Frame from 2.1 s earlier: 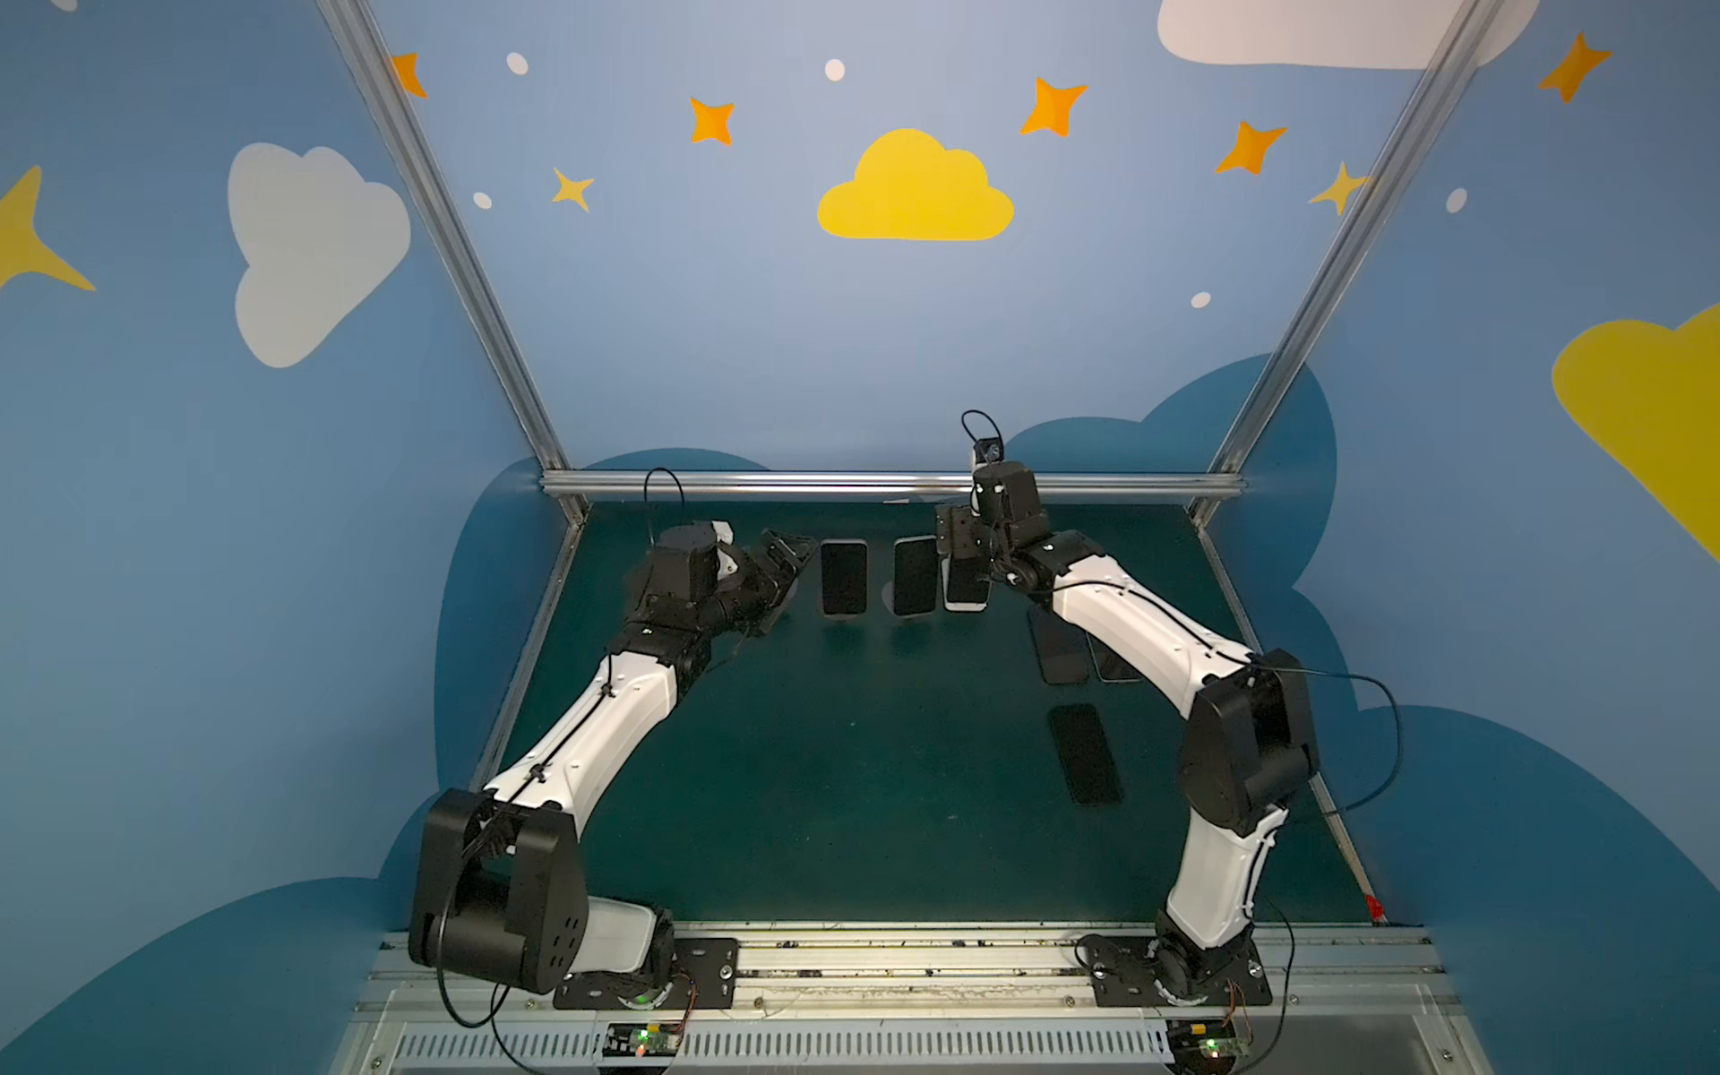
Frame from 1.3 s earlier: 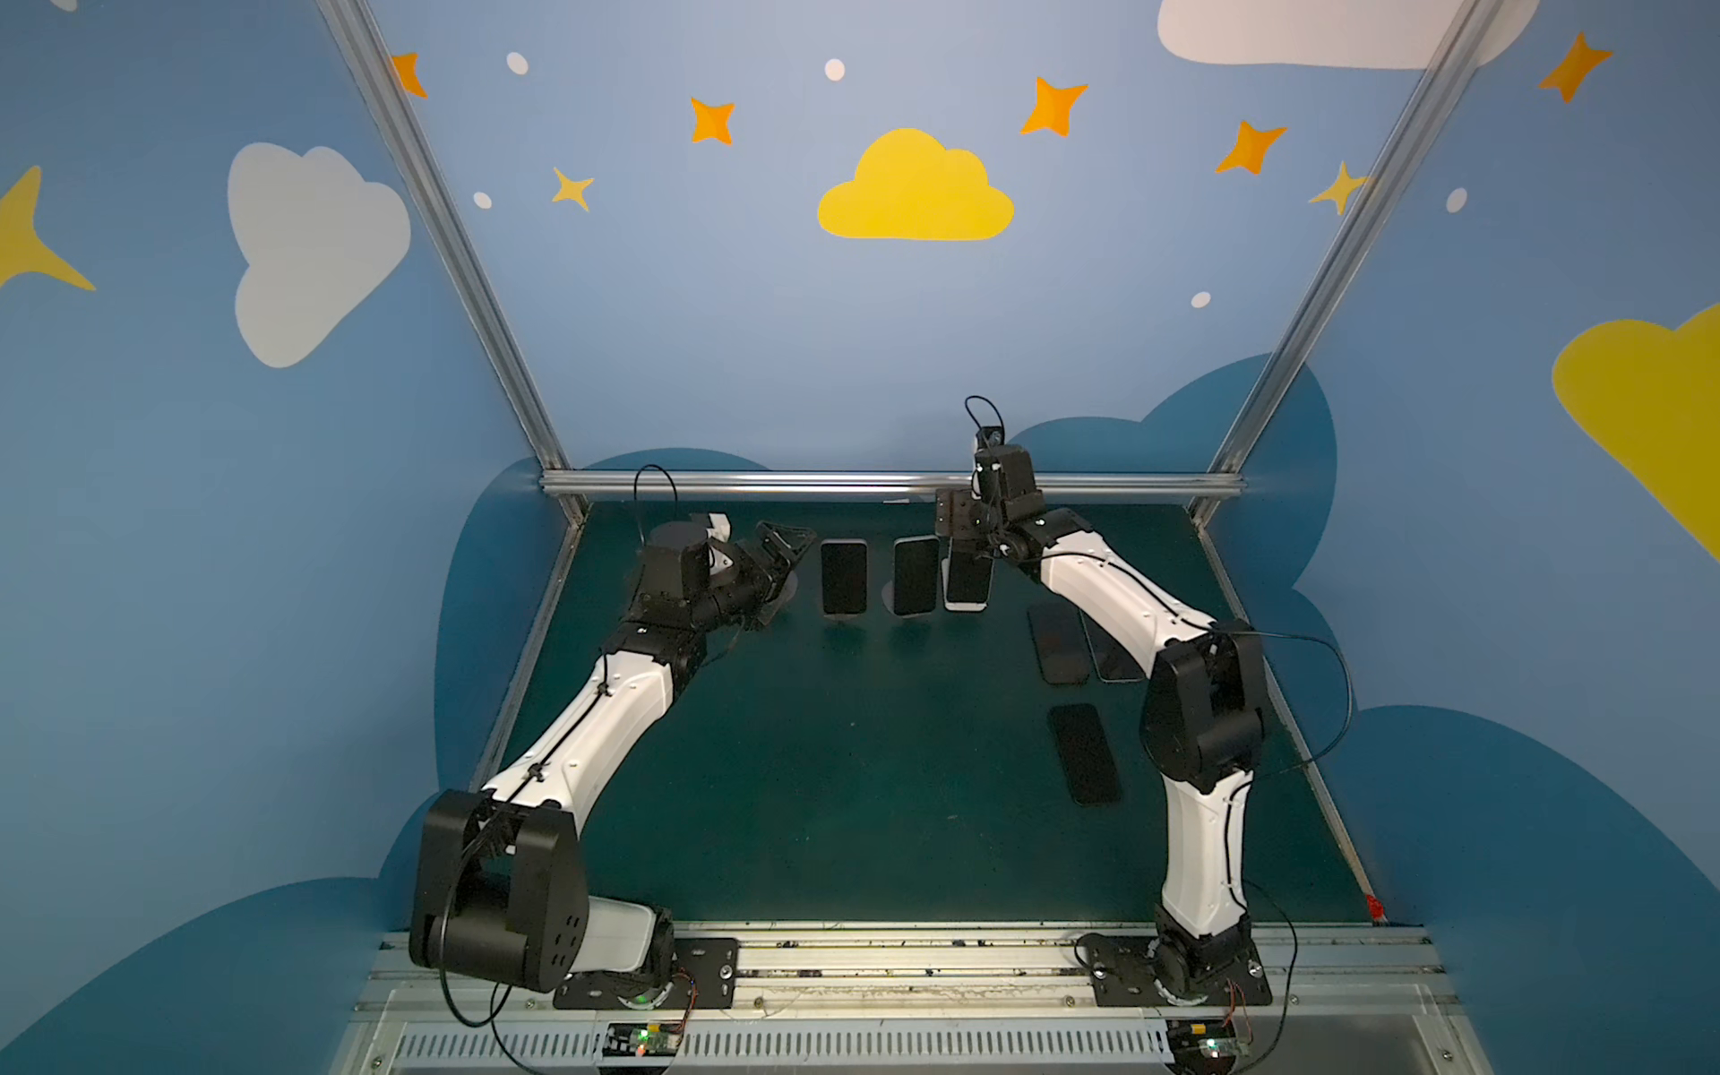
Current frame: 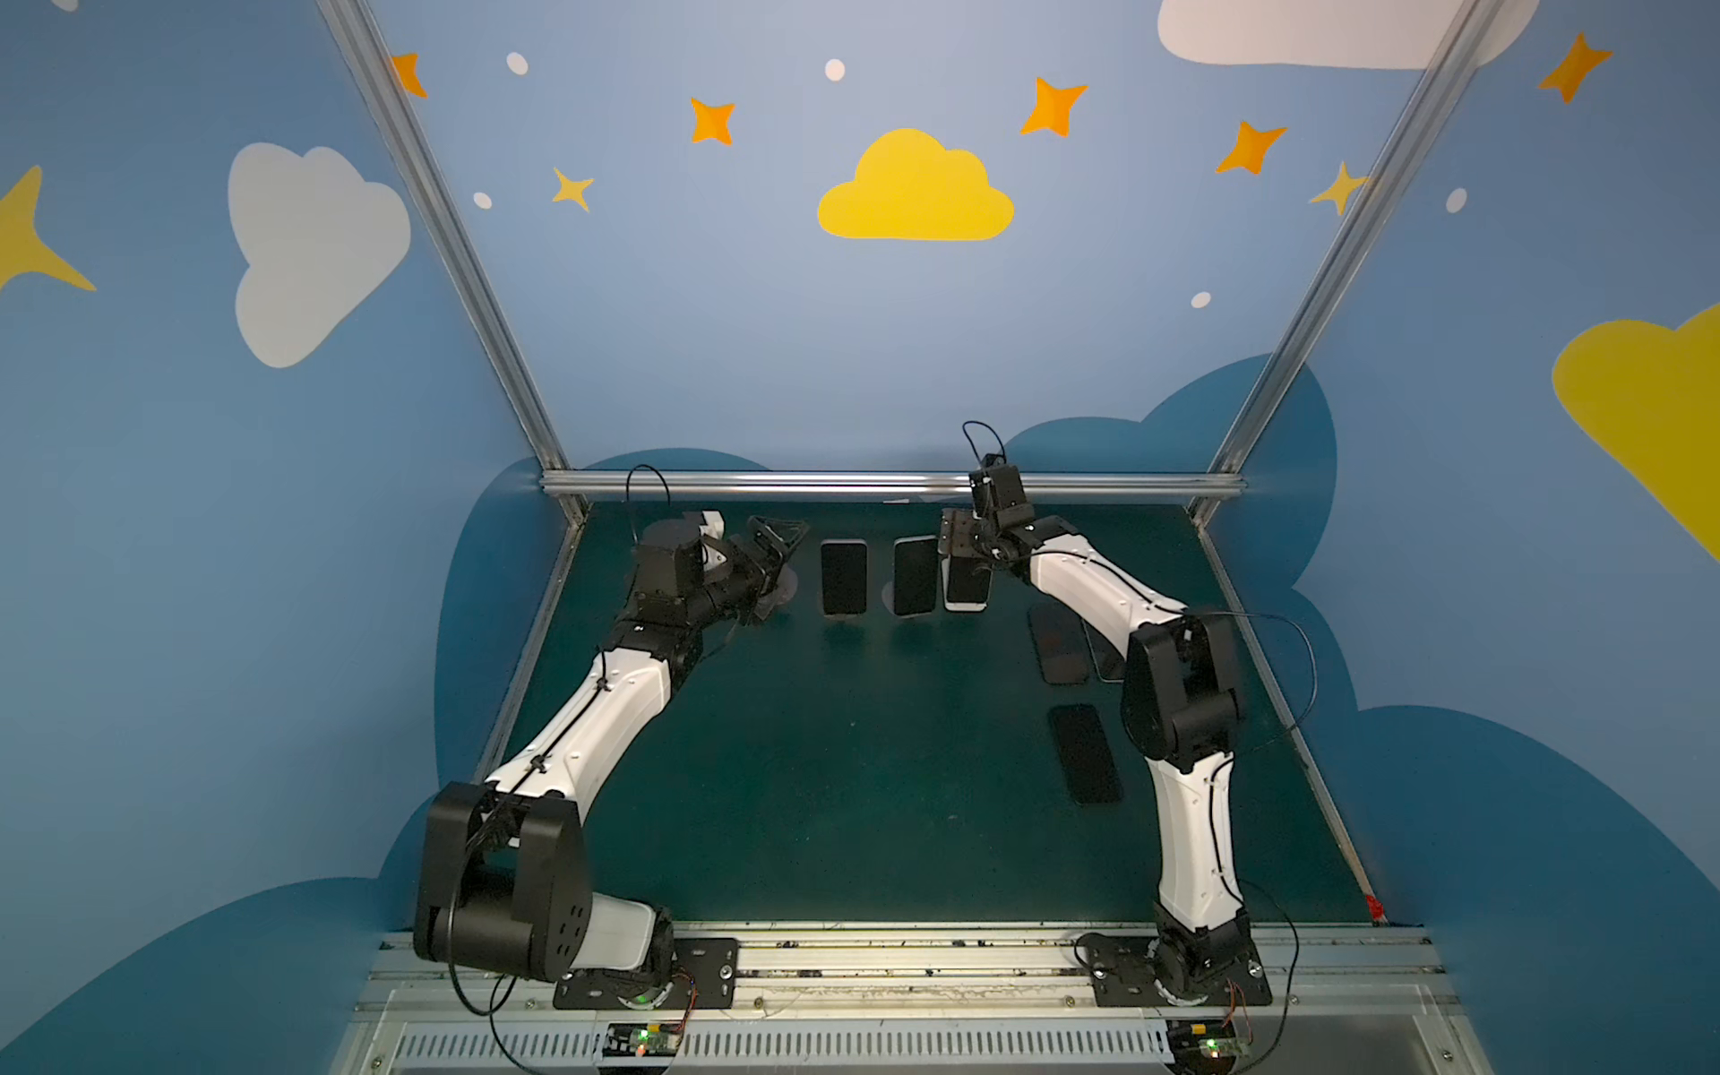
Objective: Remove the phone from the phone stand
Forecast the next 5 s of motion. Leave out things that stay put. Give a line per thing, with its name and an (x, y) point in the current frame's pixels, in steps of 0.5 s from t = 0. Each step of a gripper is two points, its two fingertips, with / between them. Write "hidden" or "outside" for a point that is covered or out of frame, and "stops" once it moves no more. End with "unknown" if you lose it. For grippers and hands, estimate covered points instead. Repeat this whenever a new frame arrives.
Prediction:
black phone with silver edge: (967, 570) (967, 570) (967, 570) (971, 563) (994, 599) (1009, 637) (1011, 656) (1013, 675) (1013, 680) (1011, 671) (1007, 660)
left gripper: (758, 521)/(806, 532) (755, 519)/(804, 529) (751, 519)/(802, 528) (750, 519)/(799, 527) (764, 522)/(808, 535) (781, 527)/(822, 544) (793, 533)/(836, 550) (804, 538)/(849, 556) stops
right gripper: (938, 546)/(994, 546) (943, 548)/(992, 548) (945, 550)/(992, 550) (951, 546)/(995, 546) (973, 580)/(1018, 582) (986, 612)/(1033, 614) (986, 625)/(1035, 626) (986, 637)/(1037, 638) (986, 640)/(1037, 640) (984, 632)/(1035, 632) (979, 623)/(1032, 623)

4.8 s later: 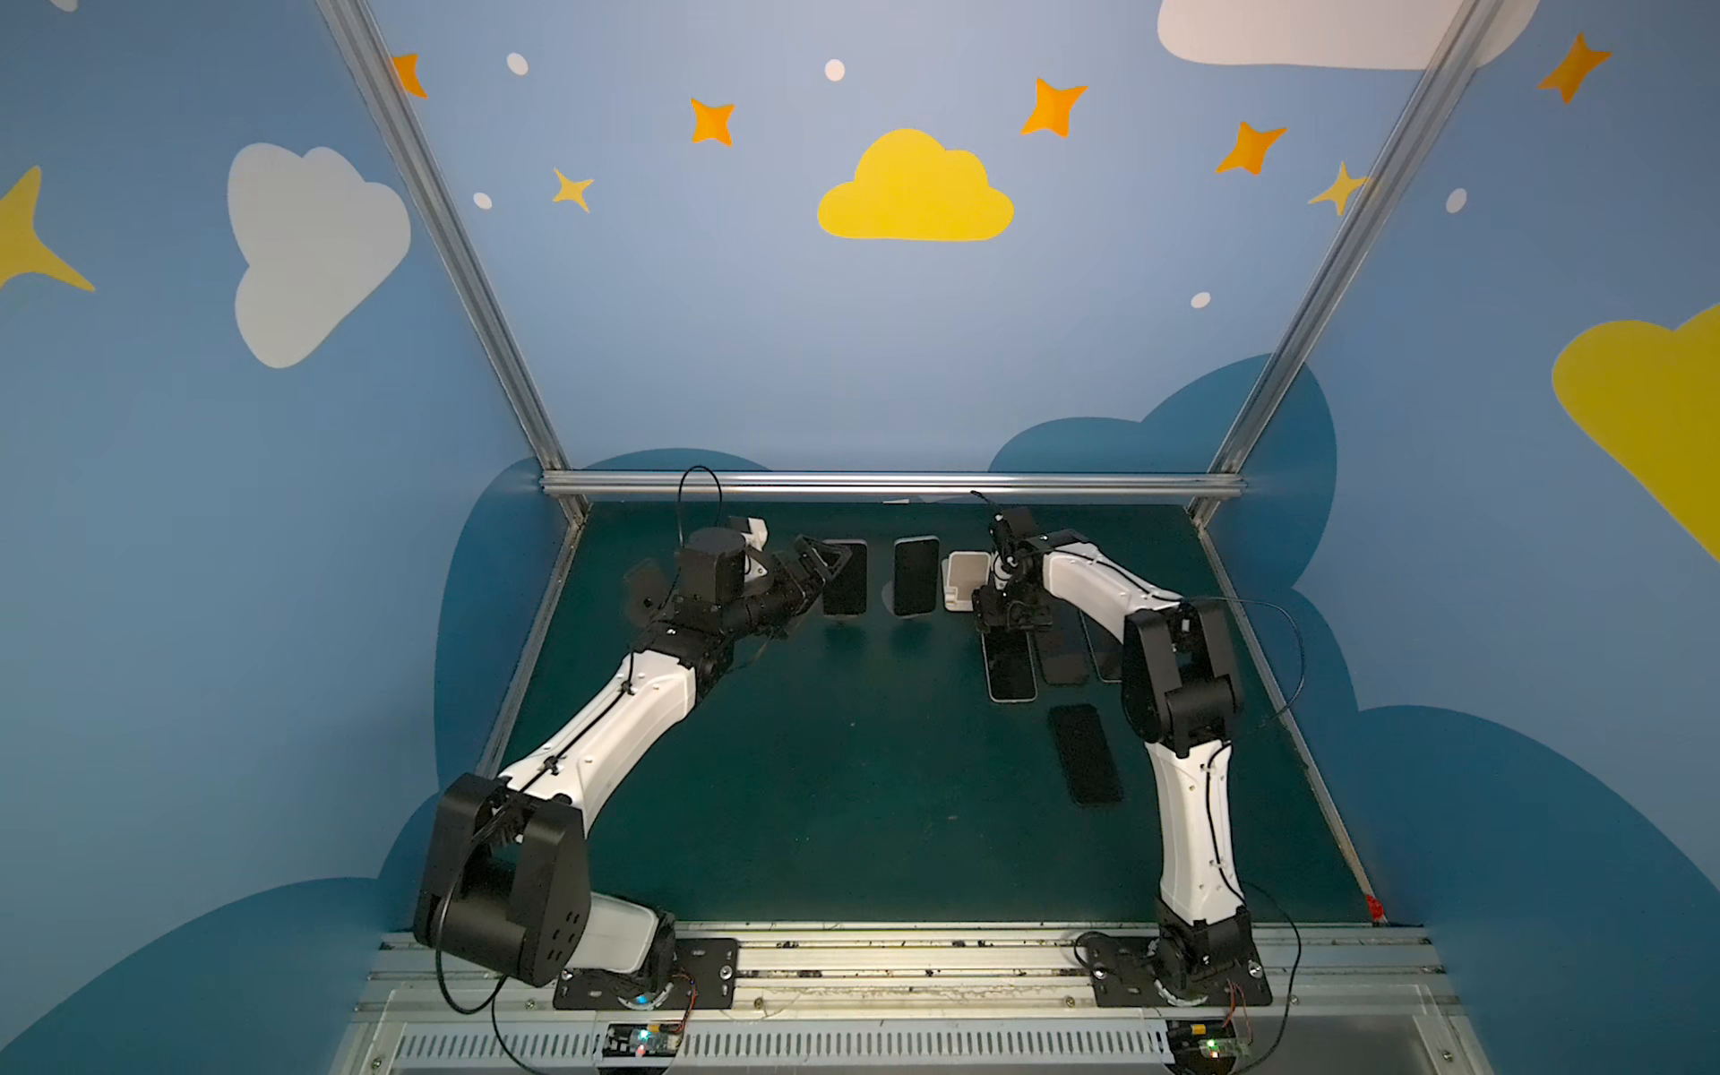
left gripper: (806, 537)/(852, 556) (804, 537)/(850, 554) (802, 536)/(848, 552) (801, 535)/(846, 551) (801, 535)/(845, 551) (800, 534)/(844, 551) (794, 531)/(837, 550) (782, 529)/(822, 546) stops
right gripper: (981, 623)/(1032, 623) (977, 622)/(1032, 622) (973, 620)/(1032, 620) (971, 613)/(1032, 613) (976, 589)/(1034, 589) (969, 569)/(1025, 569) (951, 563)/(1006, 563) (943, 570)/(997, 570) (938, 562)/(989, 562) (942, 550)/(996, 550) (954, 550)/(1010, 550)

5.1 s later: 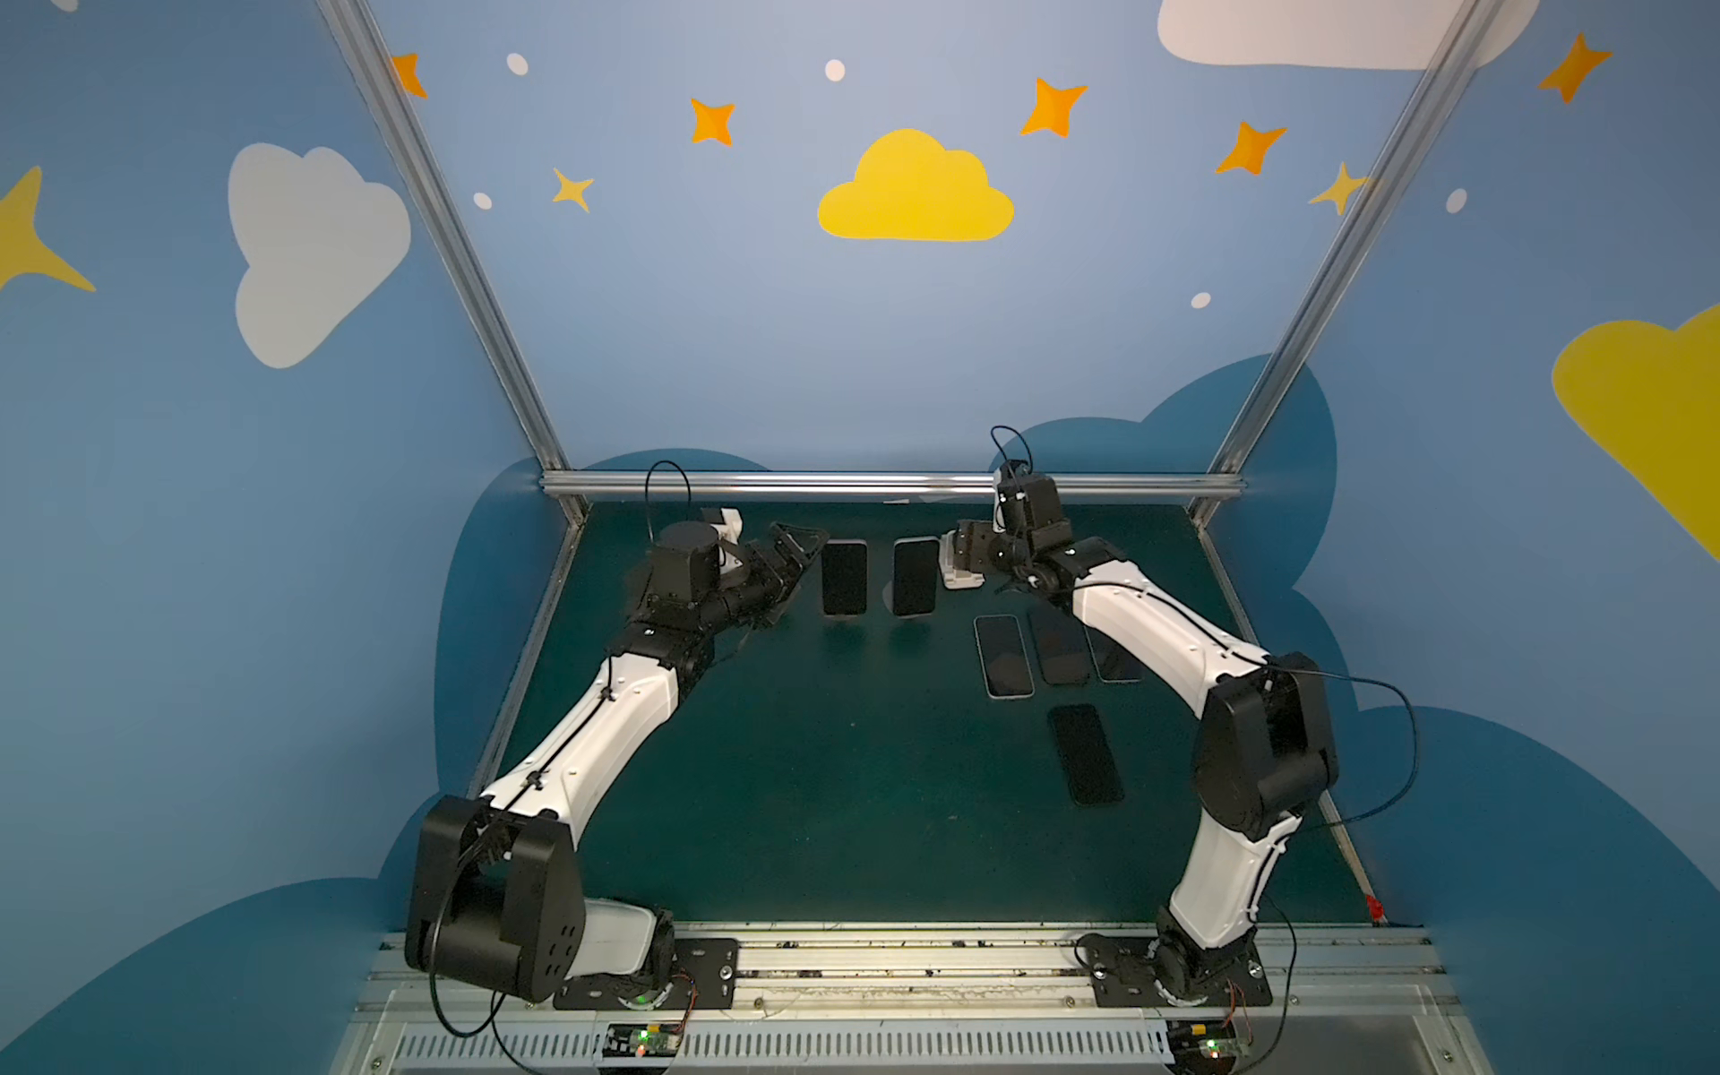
black phone: (914, 575) (914, 575) (914, 575) (914, 575) (916, 574) (919, 573) (947, 579) (1023, 643) (1084, 726) (1091, 763) (1066, 786)
left gripper: (779, 527)/(822, 543) (779, 527)/(822, 543) (779, 527)/(820, 543) (775, 525)/(815, 541) (772, 522)/(813, 538) (769, 519)/(812, 535) (781, 525)/(829, 539) (849, 559)/(893, 581) (916, 607)/(959, 632) (912, 606)/(955, 629) (902, 599)/(945, 621)
right gripper: (957, 551)/(1013, 551) (905, 551)/(960, 551) (886, 557)/(944, 557) (886, 563)/(939, 563) (891, 563)/(940, 563) (897, 562)/(943, 562) (926, 568)/(971, 568) (1001, 639)/(1047, 639) (1057, 722)/(1108, 722) (1068, 755)/(1119, 755) (1046, 765)/(1098, 765)

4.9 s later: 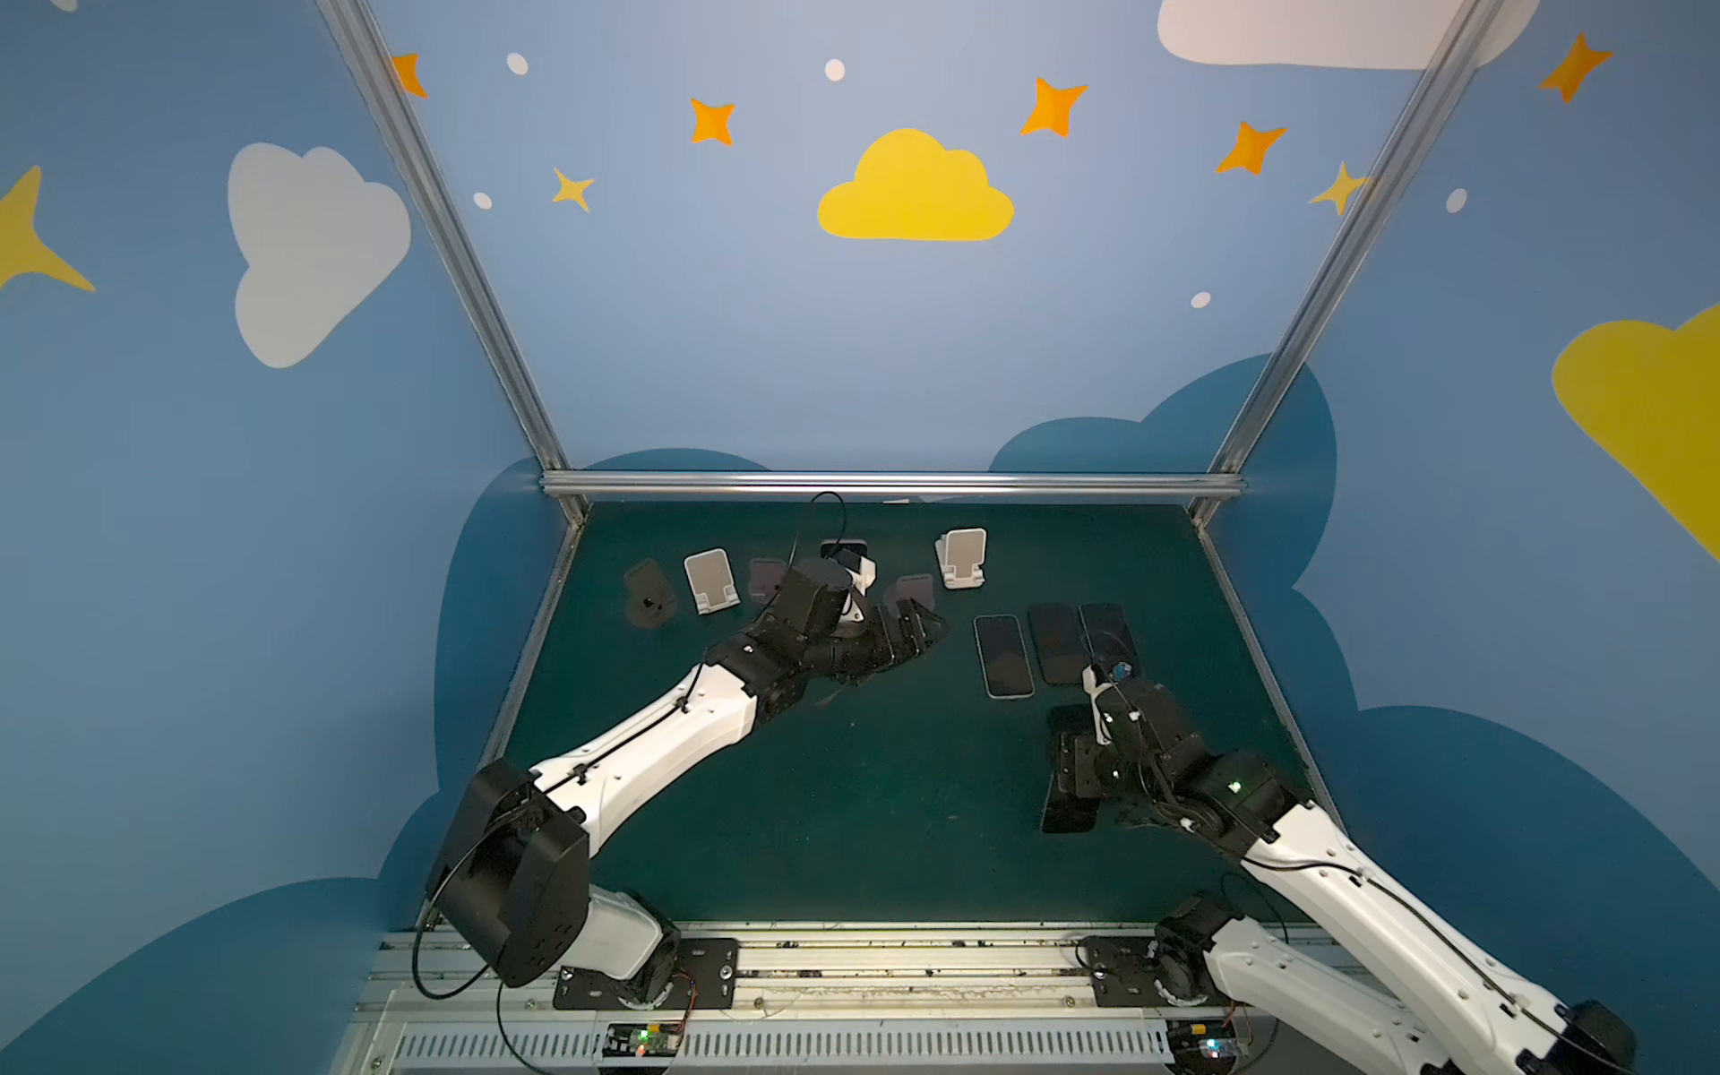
black phone: (1070, 785) (1053, 792) (1039, 797) (1035, 790) (1030, 782) (1027, 777) stops
left gripper: (903, 599)/(946, 621) (900, 598)/(943, 619) (898, 597)/(941, 618) (898, 597)/(941, 618) (898, 597)/(941, 618) (898, 597)/(941, 618) (898, 597)/(941, 618) (898, 597)/(941, 618) (898, 597)/(941, 618) (891, 589)/(933, 609) (867, 574)/(902, 594)
right gripper: (1051, 766)/(1102, 766) (1028, 761)/(1082, 760) (1009, 756)/(1066, 754) (1004, 749)/(1060, 747) (999, 742)/(1055, 739) (994, 736)/(1051, 734) (994, 736)/(1051, 734) (996, 732)/(1053, 730) (993, 731)/(1056, 728) (995, 688)/(1059, 687) (1010, 673)/(1067, 677)

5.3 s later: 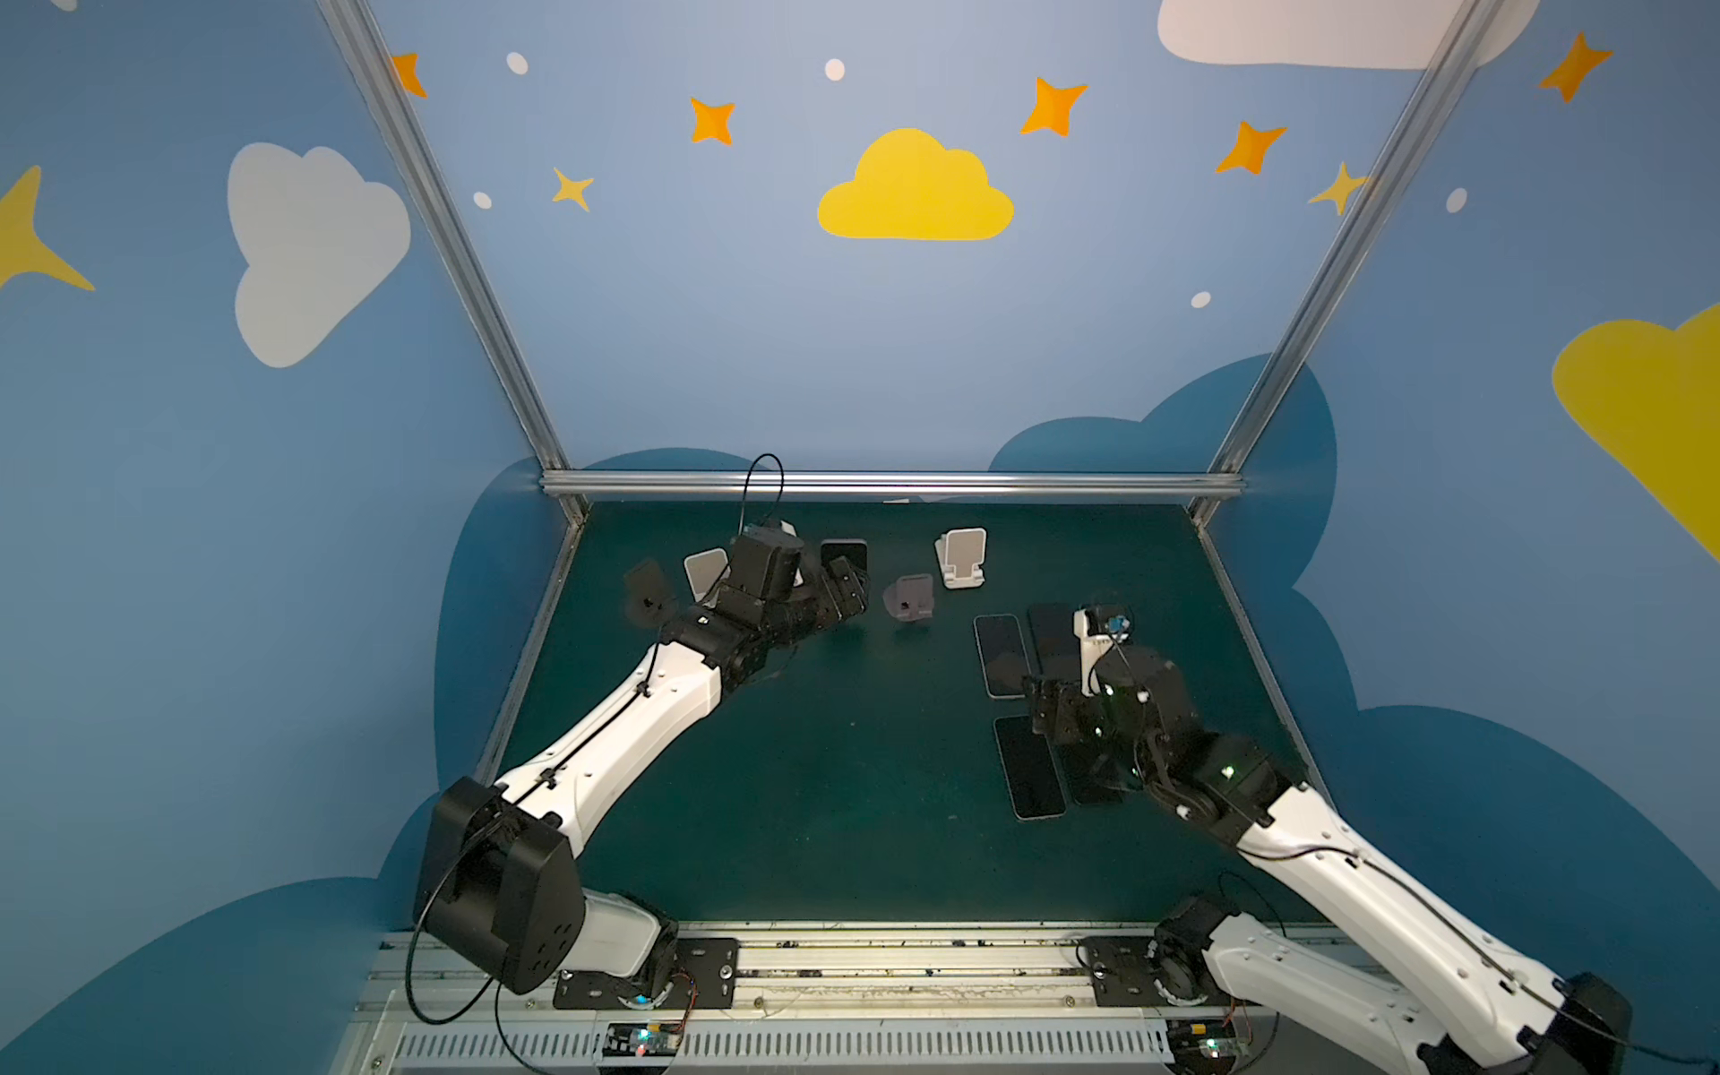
black phone: (844, 575) (844, 575) (844, 575) (844, 575) (844, 575) (844, 575) (844, 575) (861, 575) (897, 594) (932, 678) (947, 747)
left gripper: (838, 559)/(865, 583) (840, 582)/(879, 591) (817, 559)/(897, 575) (814, 559)/(889, 572) (815, 562)/(886, 572) (818, 564)/(880, 572) (820, 564)/(873, 572) (838, 563)/(891, 571) (874, 580)/(926, 588) (908, 659)/(962, 667) (923, 724)/(980, 732)
right gripper: (1029, 699)/(1075, 709) (1023, 691)/(1054, 729) (1036, 691)/(1058, 734) (1029, 696)/(1050, 739) (1027, 696)/(1048, 739) (1027, 696)/(1048, 739) (1028, 696)/(1049, 739) (1035, 695)/(1054, 738) stops

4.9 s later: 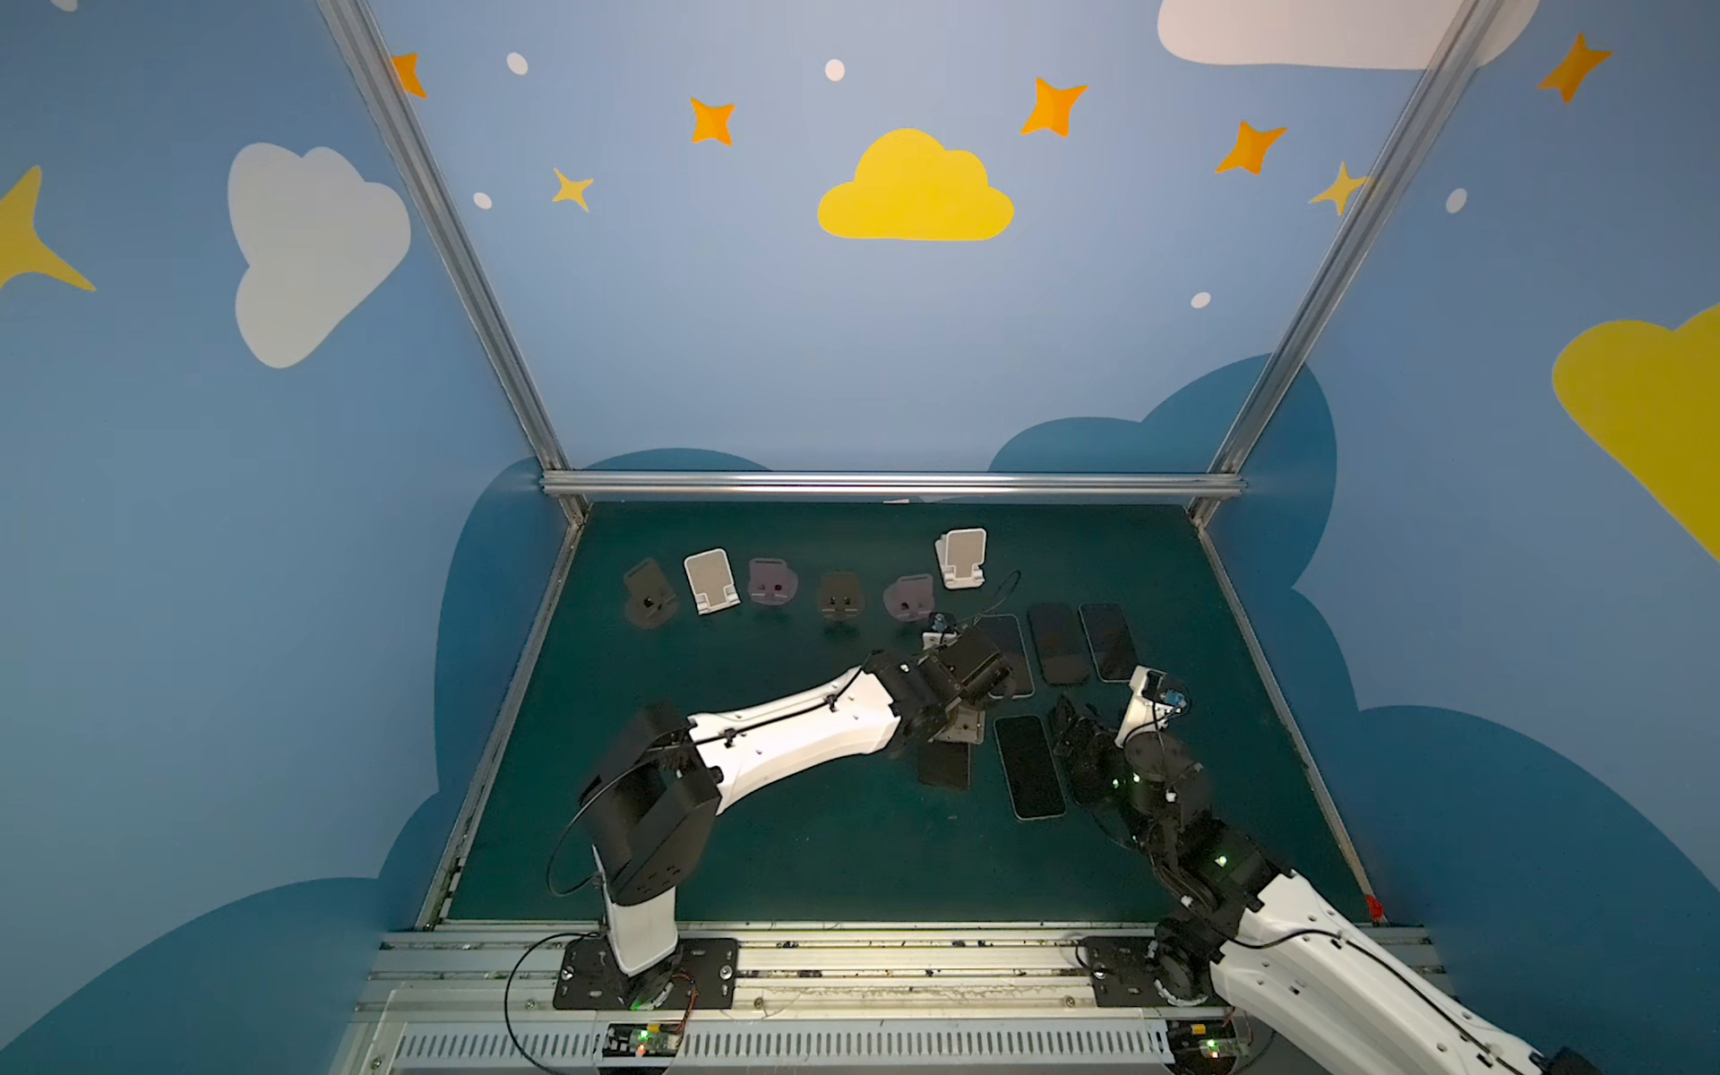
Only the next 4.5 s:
left gripper: (922, 723)/(978, 731) (933, 731)/(994, 736) (930, 726)/(992, 728) (924, 726)/(986, 728) (924, 732)/(987, 734) (928, 747)/(994, 745) (927, 752)/(1000, 750) (924, 752)/(1002, 750) (930, 718)/(1010, 720) (892, 699)/(959, 704)

